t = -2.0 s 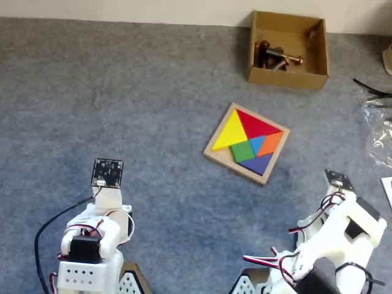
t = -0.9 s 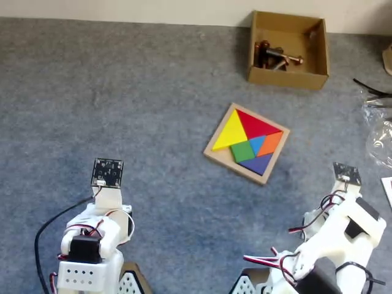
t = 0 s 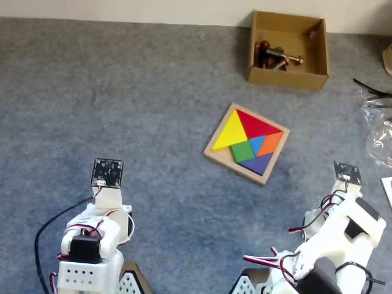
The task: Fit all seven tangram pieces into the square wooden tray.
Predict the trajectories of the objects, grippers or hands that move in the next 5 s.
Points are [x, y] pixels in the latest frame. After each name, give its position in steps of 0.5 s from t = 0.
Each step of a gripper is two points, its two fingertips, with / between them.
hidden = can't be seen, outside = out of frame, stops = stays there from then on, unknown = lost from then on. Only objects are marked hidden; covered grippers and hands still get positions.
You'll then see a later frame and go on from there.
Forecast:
small brown triangle tangram piece: hidden hidden hidden hidden hidden [299, 166] [282, 149] hidden hidden [225, 153] [225, 153]
right gripper: [308, 236]/[325, 241] [312, 235]/[326, 240] [315, 235]/[327, 239] [318, 228]/[330, 230] [318, 208]/[330, 208] [294, 166]/[305, 162] [266, 145]/[276, 140] [237, 148]/[248, 142] [226, 151]/[236, 145] [222, 154]/[232, 148] [220, 156]/[230, 149]

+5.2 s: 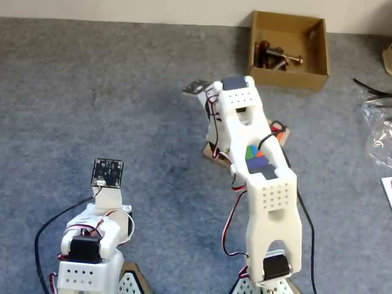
right gripper: [220, 155]/[230, 148] [219, 154]/[229, 147] [218, 153]/[229, 146] [218, 153]/[229, 147] [219, 154]/[230, 147] [219, 154]/[231, 148] [215, 154]/[226, 148] [214, 154]/[225, 147] [215, 149]/[226, 142] [215, 142]/[226, 135] [228, 138]/[239, 132]

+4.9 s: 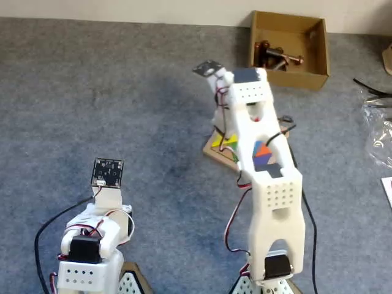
right gripper: [224, 137]/[235, 131] [244, 142]/[256, 137] [251, 146]/[263, 142] [257, 156]/[270, 153] [266, 165]/[279, 162] [276, 174]/[289, 172] [282, 182]/[296, 181] [279, 186]/[292, 184] [275, 190]/[288, 187] [272, 192]/[284, 189] [270, 190]/[282, 187]

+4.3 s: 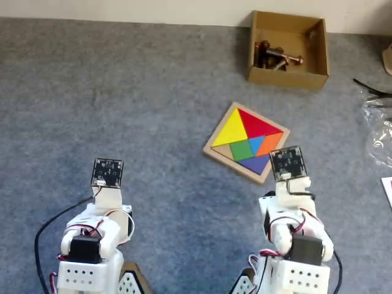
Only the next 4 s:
right gripper: [273, 192]/[285, 189] [271, 191]/[283, 188] [269, 189]/[280, 187] [269, 192]/[279, 190] [269, 197]/[279, 196] [269, 202]/[279, 202] [269, 205]/[278, 205] stops

